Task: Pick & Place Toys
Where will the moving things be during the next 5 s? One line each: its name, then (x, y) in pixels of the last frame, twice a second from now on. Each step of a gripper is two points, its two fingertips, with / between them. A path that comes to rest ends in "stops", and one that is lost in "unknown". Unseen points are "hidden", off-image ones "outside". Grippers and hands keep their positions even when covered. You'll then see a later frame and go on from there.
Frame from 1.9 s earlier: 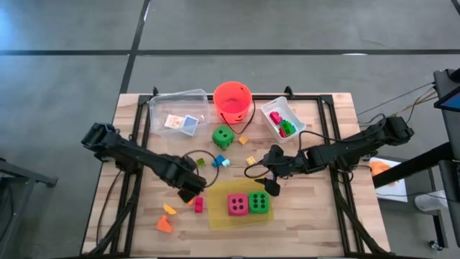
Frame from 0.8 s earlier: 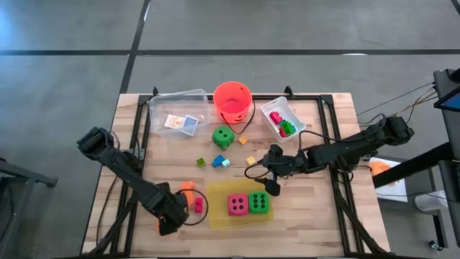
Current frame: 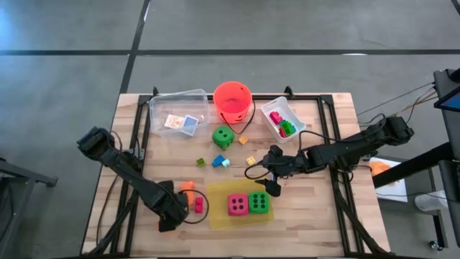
yellow curved block: hidden hidden hidden hidden (214, 184) (227, 174) (235, 176) (237, 176) (238, 177) (238, 177) (252, 153)
robot's left gripper: (170, 203)/(170, 215) (171, 203)/(170, 214) (171, 208)/(170, 212) (187, 205)/(187, 209) (217, 180)/(218, 184) (231, 170)/(232, 173) (240, 178)/(240, 182) (241, 178)/(241, 182) (241, 178)/(241, 185) (237, 177)/(237, 192) (215, 169)/(220, 182)
robot's right gripper: (255, 181)/(257, 165) (255, 181)/(257, 165) (254, 181)/(256, 165) (249, 181)/(250, 164) (246, 188)/(244, 169) (243, 187)/(241, 168) (234, 186)/(234, 166) (234, 184)/(234, 173) (234, 184)/(234, 180) (235, 184)/(235, 180) (238, 168)/(239, 165)

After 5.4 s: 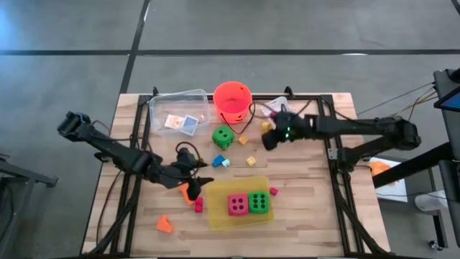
yellow curved block: (266, 128) hidden hidden hidden hidden hidden hidden (283, 118) (284, 116) hidden hidden
robot's right gripper: (263, 137)/(265, 135) (275, 121)/(278, 121) (272, 118)/(275, 117) (278, 118)/(281, 117) (279, 121)/(282, 119) (279, 122)/(282, 121) (281, 125)/(284, 124) (278, 126)/(286, 122) (279, 124)/(287, 119) (280, 118)/(288, 113) (256, 131)/(263, 125)

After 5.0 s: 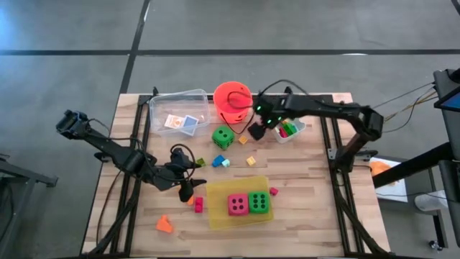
robot's left gripper: (201, 167)/(206, 181) (196, 162)/(200, 177) (192, 165)/(193, 179) stops
robot's right gripper: (256, 131)/(263, 125) (245, 140)/(251, 134) (239, 142)/(245, 135) (240, 144)/(247, 137) (242, 142)/(245, 138) (245, 143)/(248, 140) (249, 141)/(252, 137) (265, 123)/(269, 120) (279, 123)/(283, 121) (280, 127)/(284, 125) (279, 127)/(283, 126)

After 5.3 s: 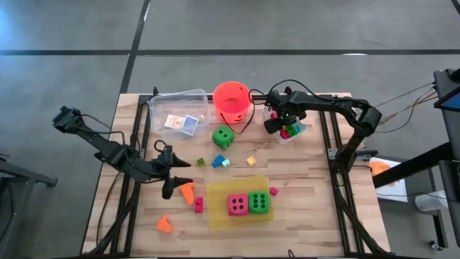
green foam die: (223, 137) (223, 137) (223, 137) (223, 137) (223, 137) (223, 137) (223, 137) (223, 137) (222, 139) (222, 140) (223, 148)
robot's right gripper: (279, 128)/(283, 126) (275, 129)/(286, 124) (277, 127)/(289, 122) (267, 146)/(270, 133) (240, 152)/(238, 137) (227, 148)/(225, 133) (228, 143)/(224, 130) (229, 141)/(226, 130) (226, 141)/(226, 138) (225, 144)/(225, 143) (228, 144)/(228, 143)

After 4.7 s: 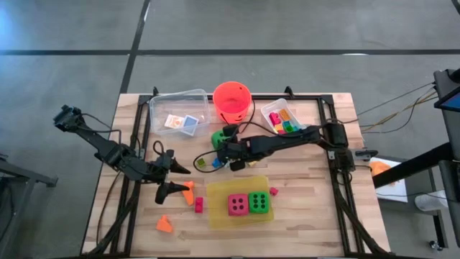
green foam die: (222, 140) (224, 153) (227, 166) (225, 177) (224, 187) (221, 190) (220, 197) (220, 203) (224, 202) stops
robot's right gripper: (226, 144)/(225, 143) (230, 148)/(230, 146) (234, 169)/(234, 168) (231, 180)/(231, 179) (229, 191)/(229, 190) (226, 194)/(226, 194) (225, 199)/(225, 199) (225, 207)/(225, 207) (230, 206)/(230, 206) (233, 206)/(233, 206) (234, 206)/(234, 206)

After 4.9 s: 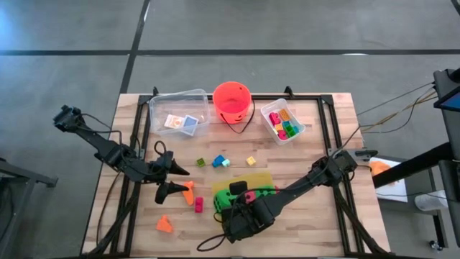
robot's left gripper: (190, 175)/(188, 189) (190, 175)/(188, 189) (190, 175)/(188, 189) (190, 175)/(188, 189) (190, 175)/(188, 189) (190, 175)/(188, 189) (190, 175)/(188, 189) (190, 175)/(188, 189) (193, 173)/(195, 187) (200, 174)/(202, 187) (210, 193)/(212, 203)
robot's right gripper: (234, 206)/(234, 205) (235, 206)/(235, 206) (236, 208)/(235, 208) (235, 209)/(235, 208) (236, 214)/(234, 203) (236, 215)/(235, 202) (238, 213)/(238, 199) (239, 211)/(238, 197) (254, 193)/(254, 179) (267, 184)/(268, 170) (266, 186)/(267, 172)

